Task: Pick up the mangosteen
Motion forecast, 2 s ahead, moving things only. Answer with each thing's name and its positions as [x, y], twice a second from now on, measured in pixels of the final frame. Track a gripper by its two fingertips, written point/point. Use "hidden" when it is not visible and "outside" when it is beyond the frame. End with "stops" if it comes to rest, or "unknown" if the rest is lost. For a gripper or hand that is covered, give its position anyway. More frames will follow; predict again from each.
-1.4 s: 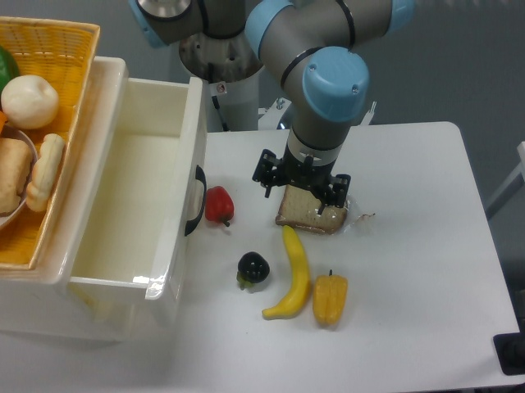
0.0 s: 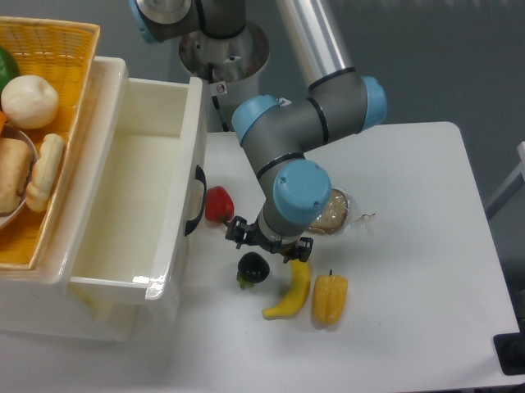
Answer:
black robot gripper: [238, 248]/[285, 262] [236, 252]/[278, 273] [234, 255]/[274, 277] [234, 258]/[271, 279] [241, 261]/[268, 276]

